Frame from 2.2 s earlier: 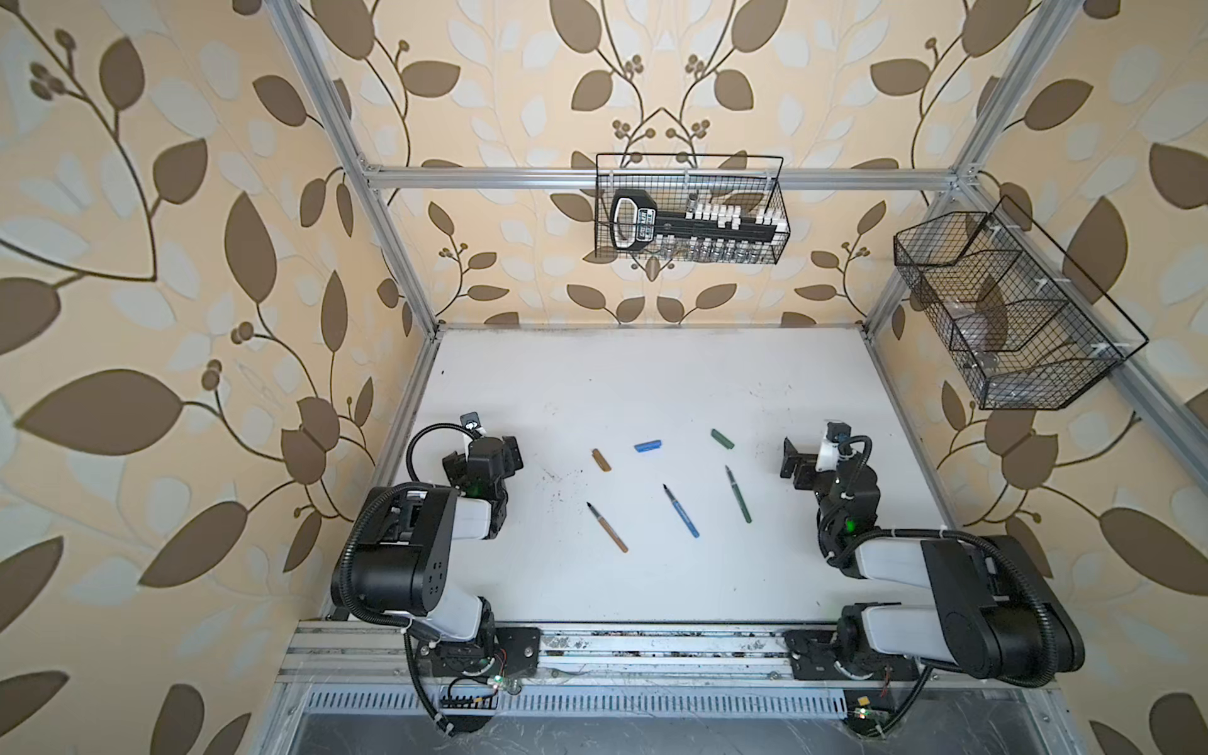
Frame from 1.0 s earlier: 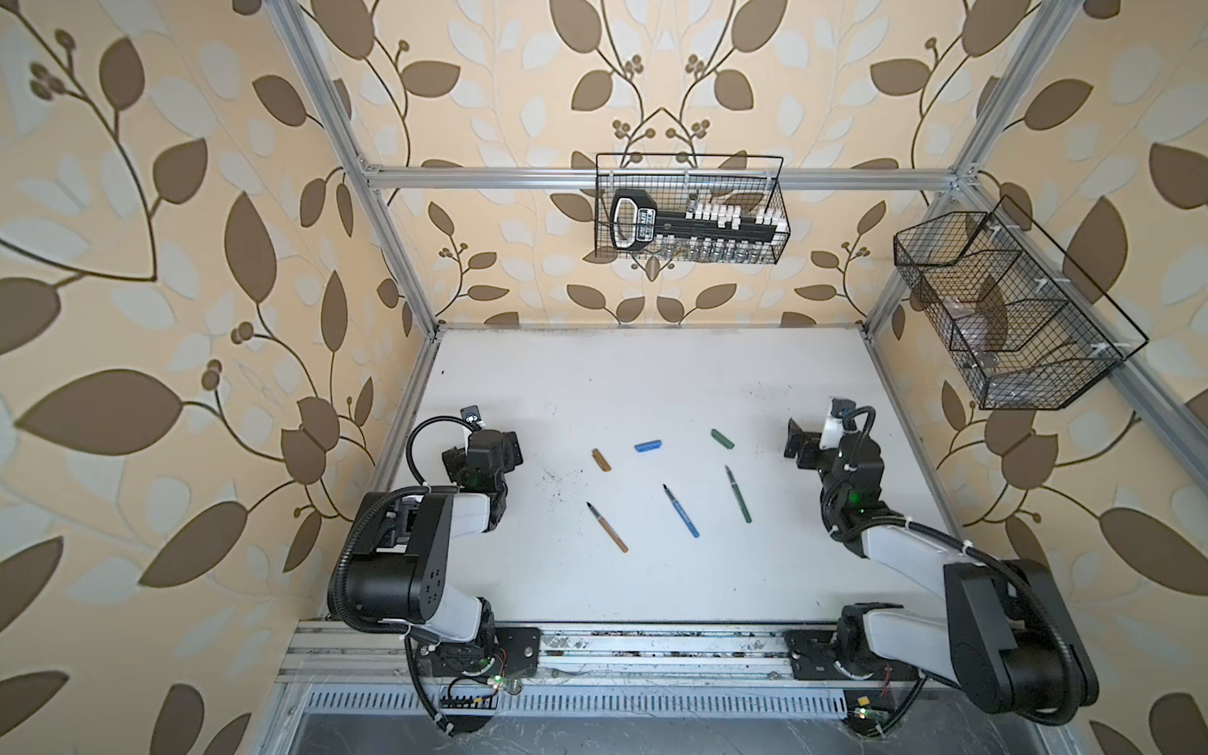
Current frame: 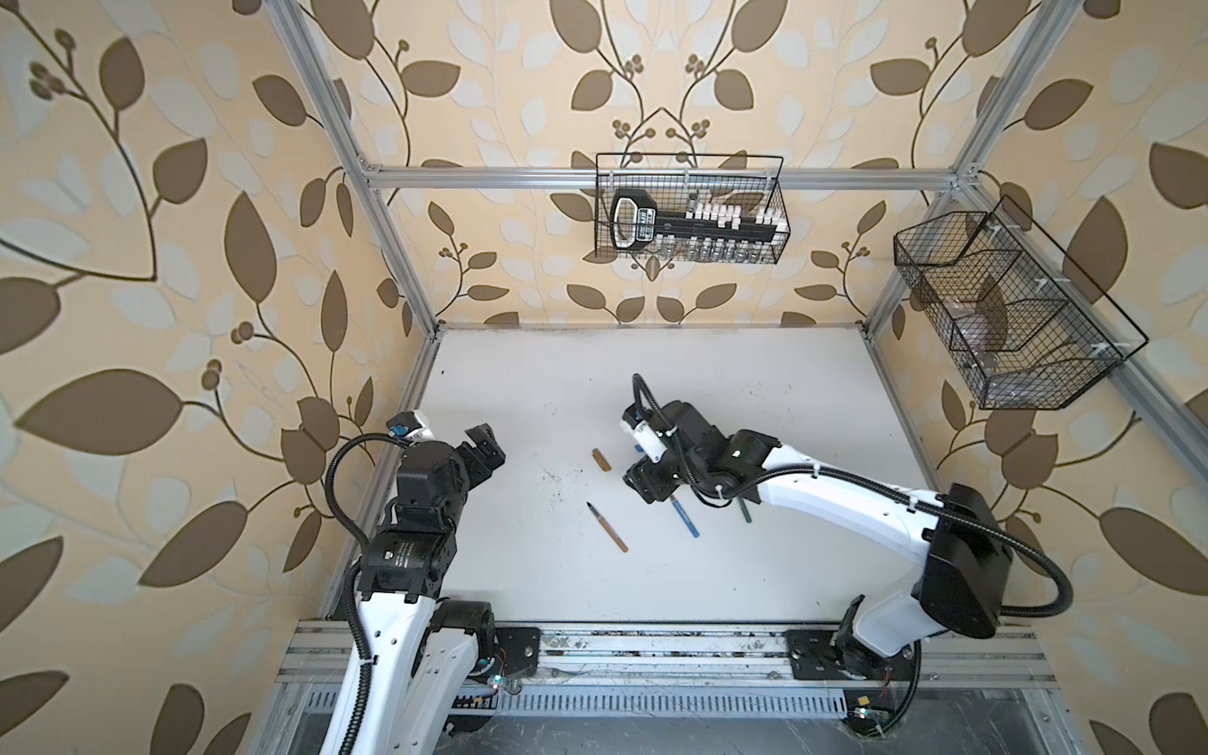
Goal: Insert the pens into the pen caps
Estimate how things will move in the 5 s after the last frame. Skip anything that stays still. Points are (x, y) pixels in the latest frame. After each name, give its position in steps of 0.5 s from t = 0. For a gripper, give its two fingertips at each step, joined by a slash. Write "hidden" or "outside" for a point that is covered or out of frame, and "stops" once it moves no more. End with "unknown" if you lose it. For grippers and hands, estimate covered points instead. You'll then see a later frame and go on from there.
orange pen: (608, 527) (608, 527) (608, 527) (608, 526) (616, 523) (628, 516) (646, 496) (641, 479) (626, 477) (619, 475) (615, 473)
robot's left gripper: (442, 459)/(488, 430) (430, 481)/(478, 448) (425, 482)/(474, 448) (425, 482)/(474, 448) (424, 485)/(474, 451) (430, 483)/(479, 451) (478, 476)/(520, 448) (588, 488)/(623, 484) (612, 488)/(639, 487) (615, 482)/(635, 481) (618, 474)/(624, 474)
robot's right gripper: (626, 480)/(652, 457) (586, 514)/(604, 494) (589, 517)/(601, 503) (593, 509)/(600, 501) (600, 508)/(607, 500) (602, 507)/(604, 504) (636, 470)/(638, 469) (630, 454)/(631, 454) (622, 443)/(623, 443) (616, 443)/(616, 443) (612, 442)/(612, 442)

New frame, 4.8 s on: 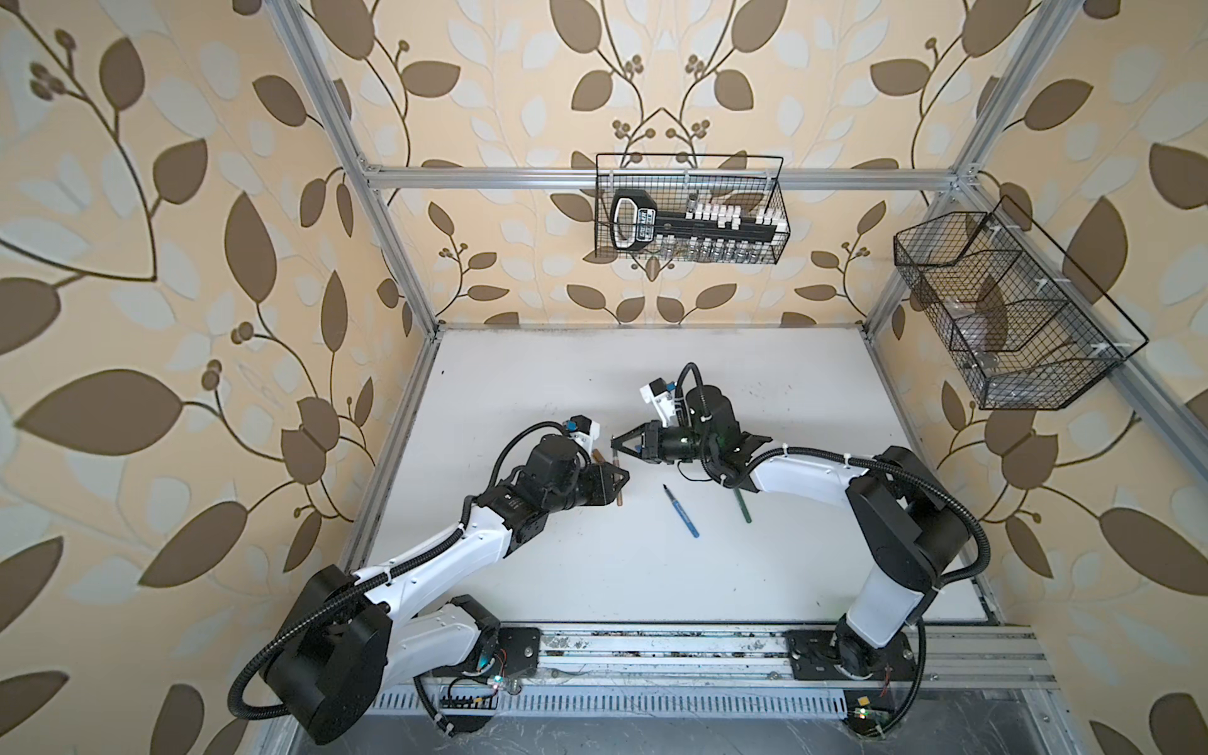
orange pen: (617, 474) (612, 472) (613, 473) (612, 473) (602, 469) (587, 464) (572, 461) (560, 461) stops
robot's left gripper: (618, 477)/(628, 476) (616, 474)/(630, 474) (618, 477)/(628, 477) (619, 476)/(630, 476) (618, 478)/(622, 477) (603, 481)/(607, 481) (578, 472)/(583, 472) (569, 478)/(574, 478) stops
robot's right gripper: (614, 443)/(614, 444) (610, 441)/(611, 442) (611, 442)/(612, 443) (610, 439)/(611, 440) (609, 438)/(610, 439) (619, 426)/(630, 425) (608, 452)/(621, 447) (595, 458)/(609, 450) (577, 461)/(591, 452) (604, 496)/(616, 487) (603, 467)/(614, 457)

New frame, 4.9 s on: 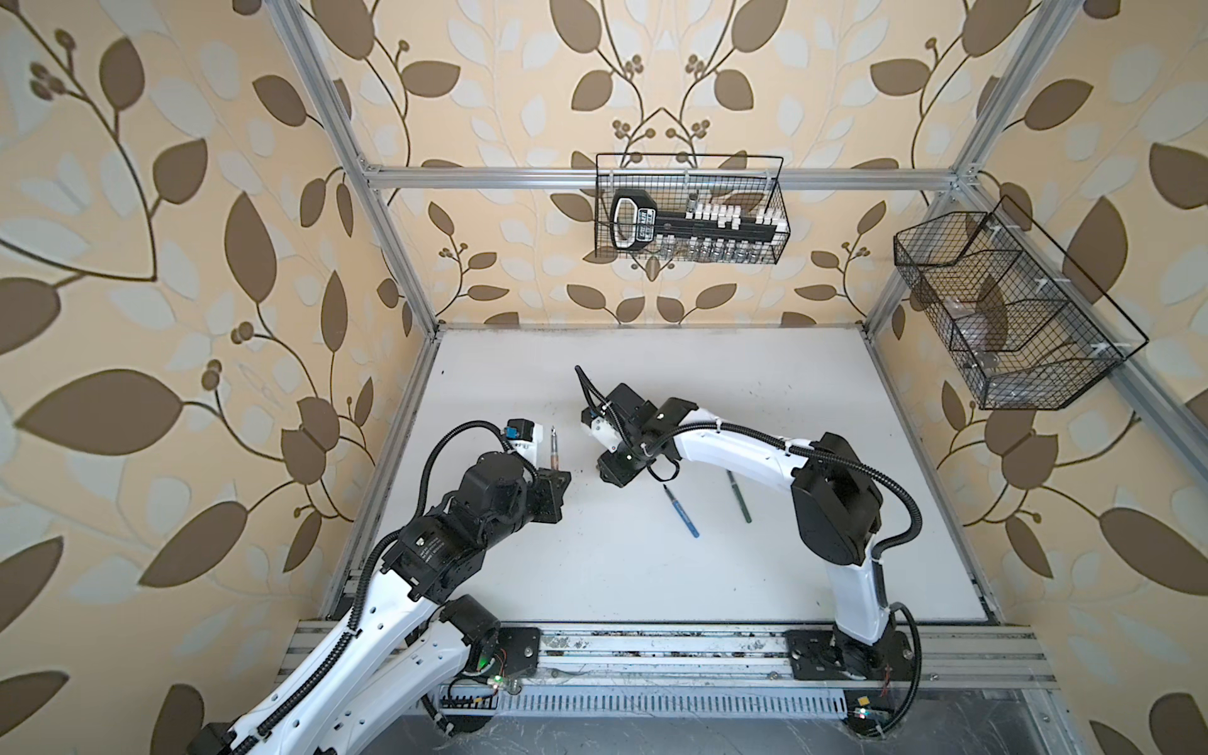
orange pen: (555, 462) (548, 463) (541, 464) (552, 465) (568, 466) (595, 474) (617, 487) (623, 484) (629, 481) stops
orange pen cap: hidden hidden hidden hidden hidden (644, 461) (651, 449) (651, 433) (651, 420) stops
robot's left gripper: (563, 477)/(568, 477) (547, 478)/(553, 477) (549, 479)/(554, 478) (550, 479)/(556, 479) (575, 481)/(580, 482) (600, 490)/(605, 491) (618, 504)/(622, 506) (626, 497)/(631, 499) (636, 494)/(641, 496) stops
robot's right gripper: (604, 477)/(616, 466) (603, 478)/(612, 468) (603, 477)/(611, 467) (606, 477)/(613, 469) (626, 476)/(630, 472) (639, 461)/(643, 459) (650, 448)/(654, 448) (653, 429)/(655, 429) (649, 421)/(650, 421) stops

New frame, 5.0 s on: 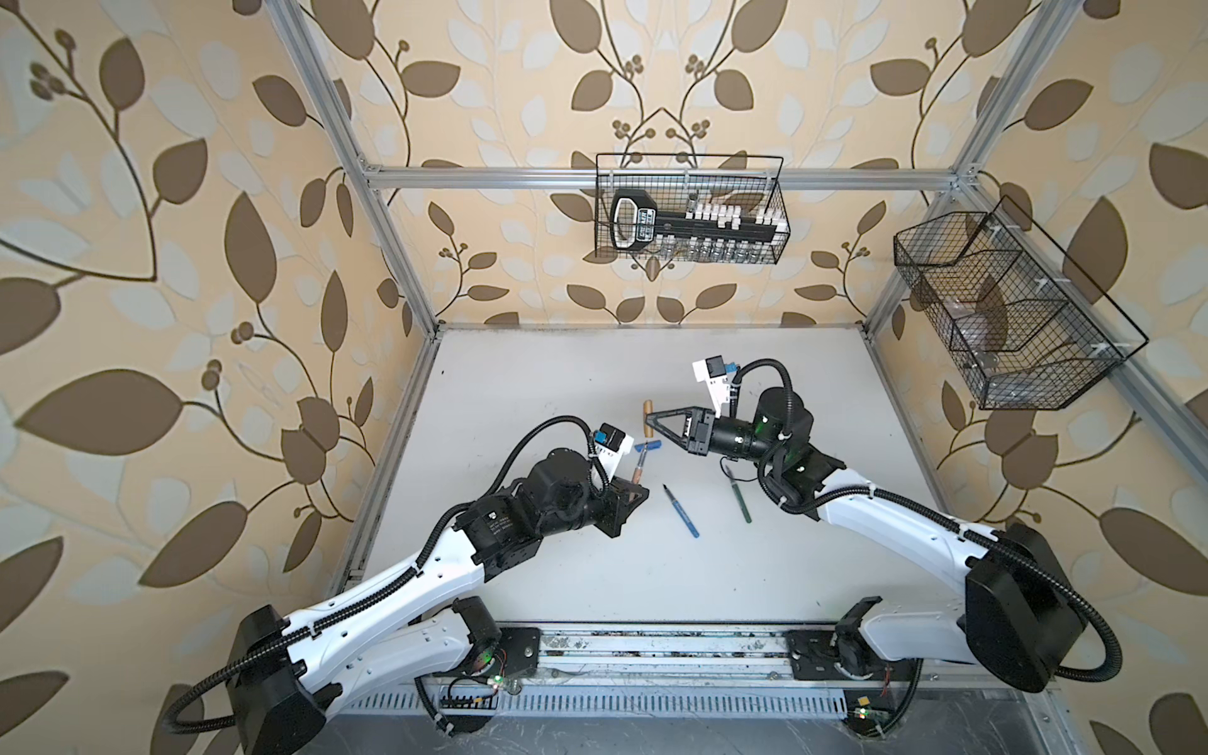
orange pen: (636, 478) (636, 478) (634, 476) (633, 474) (630, 470) (629, 470) (630, 470) (630, 470) (630, 468) (629, 462) (623, 453)
orange pen cap: (647, 419) (646, 419) (644, 425) (641, 426) (638, 432) (636, 440) (636, 444) (635, 445) (635, 443) (636, 438) (630, 430)
robot's left gripper: (643, 491)/(647, 494) (642, 490)/(646, 493) (640, 489)/(644, 491) (639, 485)/(643, 488) (636, 480)/(640, 483) (637, 480)/(641, 482) (638, 480)/(642, 482) (637, 479)/(642, 482) (637, 479)/(642, 482) (633, 465)/(638, 468) (627, 451)/(632, 454)
robot's right gripper: (648, 418)/(649, 418) (645, 419)/(646, 419) (644, 425)/(645, 425) (642, 427)/(642, 427) (639, 430)/(640, 430) (641, 447)/(648, 444) (641, 417)/(650, 412) (630, 428)/(637, 424) (628, 424)/(629, 423) (630, 418)/(631, 418) (628, 413)/(629, 412)

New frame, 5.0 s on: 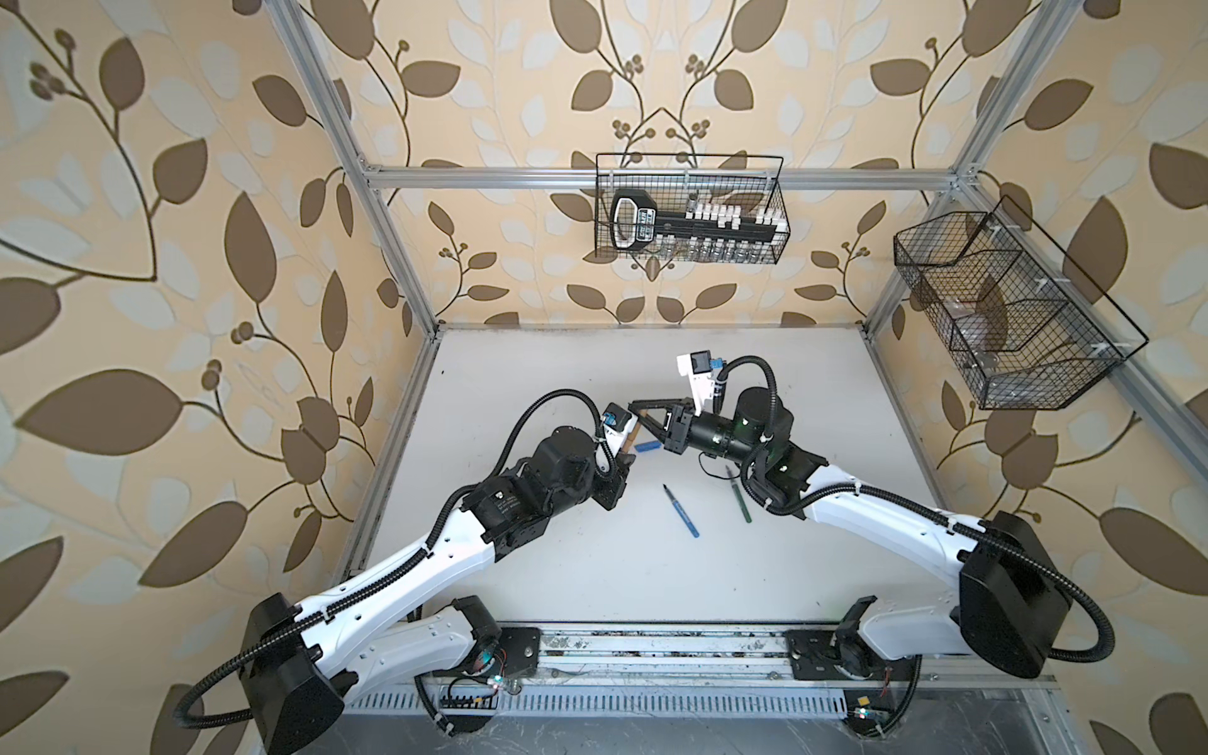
orange pen: (623, 453) (617, 457) (635, 425) (642, 426) (650, 444) stops
orange pen cap: (630, 430) (627, 434) (641, 398) (646, 400) (655, 414) (649, 417) (661, 416) stops
robot's left gripper: (627, 451)/(632, 454) (622, 456)/(627, 459) (647, 437)/(650, 439) (653, 438)/(657, 439) (664, 455)/(667, 457) (656, 451)/(660, 453) (658, 445)/(663, 449) (659, 453)/(670, 460) (662, 456)/(665, 458) stops
robot's right gripper: (628, 413)/(629, 412) (622, 419)/(623, 418) (634, 421)/(640, 418) (656, 427)/(666, 420) (646, 418)/(654, 412) (642, 418)/(643, 417) (651, 412)/(652, 411) (659, 416)/(660, 415) (657, 418)/(657, 418) stops

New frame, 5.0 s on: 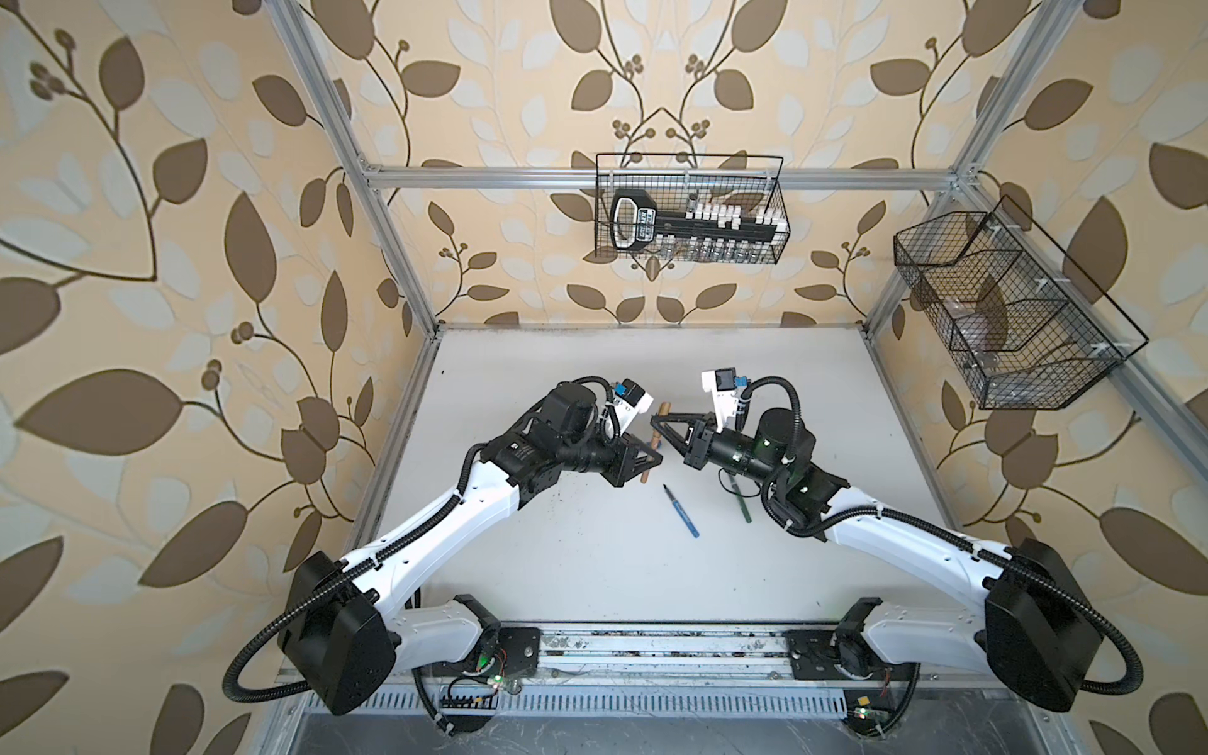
orange pen: (651, 447) (685, 444) (772, 461) stops
orange pen cap: (661, 421) (689, 413) (772, 434) stops
robot's left gripper: (655, 452)/(658, 454) (604, 412)/(635, 429) (558, 445)/(604, 452) (540, 458)/(588, 460) (534, 466)/(582, 466) (533, 465)/(582, 464) (498, 457)/(550, 447) (494, 463)/(547, 453) stops
robot's right gripper: (652, 424)/(653, 423) (683, 413)/(684, 413) (768, 434)/(770, 434) (773, 437)/(776, 437) (774, 436)/(787, 435) (766, 401)/(788, 400) (665, 493)/(684, 481) (649, 495)/(667, 483) (647, 495)/(664, 482) (659, 501)/(672, 490) (666, 500)/(677, 492)

